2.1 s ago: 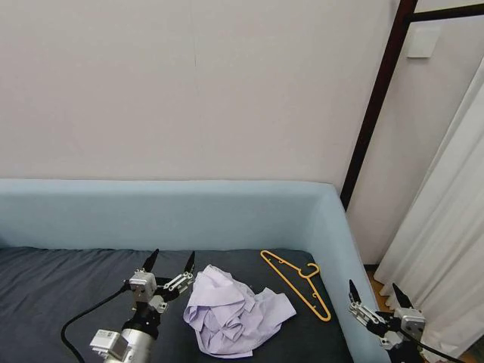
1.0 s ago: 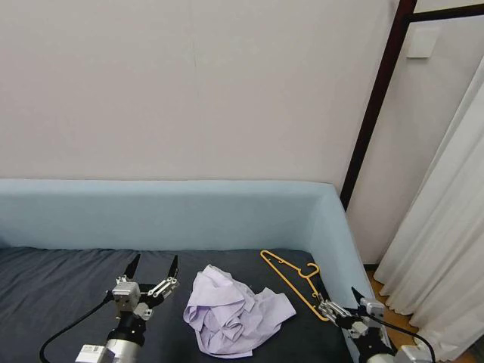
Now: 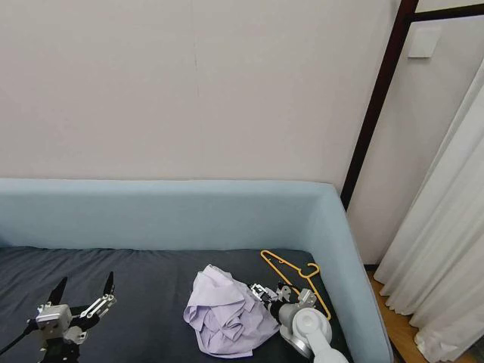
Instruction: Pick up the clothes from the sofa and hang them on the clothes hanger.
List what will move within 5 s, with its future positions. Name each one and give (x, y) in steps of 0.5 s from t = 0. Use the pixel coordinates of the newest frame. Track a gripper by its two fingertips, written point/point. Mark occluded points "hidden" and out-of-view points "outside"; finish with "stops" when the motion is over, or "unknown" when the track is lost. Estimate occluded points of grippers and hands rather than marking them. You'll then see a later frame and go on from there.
lavender shirt: (233, 312) (231, 312) (229, 312) (228, 312) (227, 283) (244, 248) (277, 226) (281, 259) (253, 281) (247, 280) (246, 278)
robot's left gripper: (70, 280)/(112, 274) (55, 283)/(98, 276) (52, 284)/(96, 276) (50, 287)/(94, 278) (50, 286)/(94, 277) (60, 281)/(103, 273) (61, 279)/(103, 271) (68, 280)/(109, 272) (47, 292)/(91, 282) (65, 289)/(106, 281) (66, 291)/(107, 282)
robot's right gripper: (267, 302)/(252, 285) (258, 306)/(244, 293) (248, 303)/(243, 299) (237, 303)/(237, 302) (241, 246)/(241, 246) (266, 179)/(266, 179) (292, 152)/(291, 152) (279, 213)/(279, 213) (236, 233)/(234, 233) (254, 236)/(242, 247) (254, 258)/(246, 283)

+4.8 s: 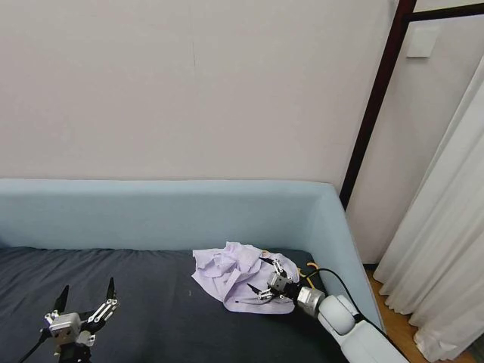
lavender shirt: (246, 278) (246, 278) (246, 278) (247, 279) (248, 280) (234, 239) (231, 207) (271, 177) (280, 203) (289, 228) (292, 241)
robot's left gripper: (68, 288)/(109, 280) (51, 293)/(95, 283) (47, 296)/(91, 285) (52, 295)/(95, 285) (49, 296)/(93, 285) (82, 267)/(120, 264) (105, 255)/(140, 258) (108, 251)/(142, 254) (141, 242)/(171, 257) (206, 259)/(227, 280) (255, 263)/(277, 279)
robot's right gripper: (261, 260)/(250, 283) (245, 263)/(242, 285) (244, 266)/(241, 280) (249, 275)/(249, 276) (247, 238)/(247, 239) (241, 134)/(241, 134) (266, 44)/(266, 44) (312, 8)/(312, 8) (327, 29)/(326, 29) (313, 140)/(313, 140) (306, 143)/(306, 144)

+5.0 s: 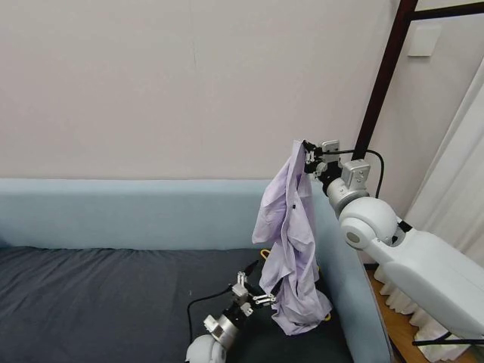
lavender shirt: (292, 241) (293, 240) (292, 239) (293, 239) (294, 239) (260, 219) (241, 247) (227, 285) (217, 305) (205, 303) (198, 308)
robot's left gripper: (255, 263)/(277, 279) (264, 266)/(286, 281) (278, 259)/(294, 275) (278, 260)/(284, 265) (267, 257)/(267, 258) (182, 166)/(183, 166) (100, 95)/(100, 95) (141, 204)/(141, 204) (156, 232)/(156, 232) (135, 232)/(135, 232) (137, 231)/(137, 231)
robot's right gripper: (306, 143)/(306, 144) (306, 140)/(306, 140) (305, 139)/(305, 139) (309, 139)/(309, 139) (319, 138)/(319, 138) (341, 134)/(341, 134) (327, 126)/(327, 126) (301, 242)/(301, 242) (281, 255)/(281, 255) (306, 276)/(294, 278) (330, 280)/(309, 284)

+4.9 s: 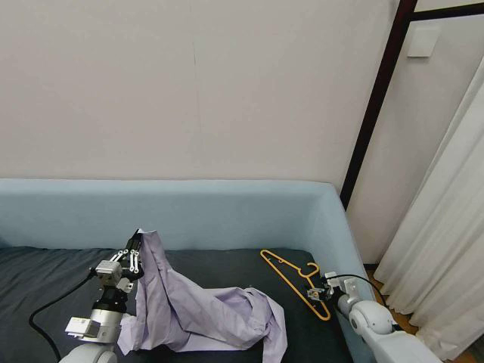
lavender shirt: (198, 309) (196, 307) (194, 306) (195, 306) (196, 305) (197, 304) (197, 303) (196, 303) (198, 304) (200, 301) (203, 297)
orange clothes hanger: (298, 284) (298, 284) (298, 284) (297, 286) (296, 273) (278, 264) (247, 265) (229, 278) (225, 278) (227, 264) (230, 250)
robot's left gripper: (138, 232)/(138, 232) (126, 229)/(126, 229) (121, 227)/(121, 227) (123, 227)/(124, 227) (130, 226)/(130, 226) (135, 223)/(135, 223) (132, 221)/(132, 221) (132, 221)/(133, 221) (138, 224)/(138, 224) (165, 238)/(165, 238) (182, 254)/(182, 254)
robot's right gripper: (328, 281)/(307, 285) (325, 282)/(305, 285) (320, 289)/(307, 290) (315, 294)/(312, 294) (315, 282)/(314, 282) (309, 254)/(307, 255) (287, 267)/(286, 268) (270, 282)/(269, 283) (267, 282)/(266, 283) (256, 272)/(255, 273) (262, 249)/(261, 250)

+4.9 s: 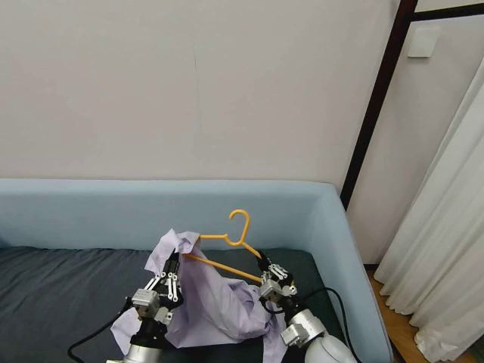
lavender shirt: (203, 299) (202, 291) (206, 280) (211, 272) (210, 276) (207, 283) (203, 288) (204, 289) (205, 290) (204, 288) (203, 285)
orange clothes hanger: (228, 250) (235, 247) (241, 235) (243, 221) (238, 224) (220, 227) (211, 231) (211, 232) (212, 233) (211, 227) (209, 222)
robot's left gripper: (175, 251)/(176, 251) (221, 272)/(221, 272) (209, 277)/(209, 277) (199, 281)/(205, 284) (145, 240)/(170, 259) (144, 211)/(159, 241) (157, 209)/(164, 239) (169, 230)/(170, 248) (176, 239)/(176, 241) (175, 232)/(175, 234) (175, 228)/(175, 231)
robot's right gripper: (260, 254)/(259, 255) (264, 250)/(263, 251) (273, 242)/(272, 243) (278, 225)/(276, 226) (277, 226)/(276, 227) (263, 226)/(262, 227) (247, 228)/(246, 229) (248, 227)/(247, 228) (248, 226)/(247, 227) (247, 239)/(235, 251) (266, 272)/(246, 291)

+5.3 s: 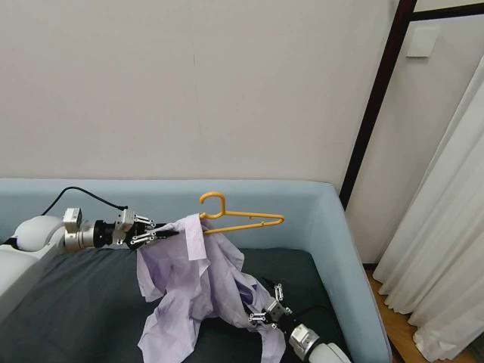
lavender shirt: (203, 285) (203, 285) (205, 284) (216, 278) (217, 277) (224, 270) (232, 261) (238, 253) stops
orange clothes hanger: (209, 222) (209, 222) (211, 222) (210, 222) (210, 228) (219, 221) (230, 210) (239, 201) stops
robot's left gripper: (176, 229)/(176, 232) (175, 229)/(175, 231) (176, 230)/(176, 232) (176, 228)/(176, 231) (175, 233)/(175, 236) (176, 229)/(176, 232) (198, 218)/(199, 220) (204, 211)/(204, 213) (198, 204)/(199, 206) (203, 213)/(204, 215) (204, 213)/(205, 215)
robot's right gripper: (262, 279)/(243, 299) (253, 283)/(245, 291) (256, 280)/(256, 280) (281, 243)/(281, 243) (290, 230)/(290, 230) (286, 214)/(286, 214) (265, 234)/(265, 234) (254, 263)/(245, 272) (278, 248)/(251, 264) (280, 231)/(251, 239) (288, 224)/(269, 228)

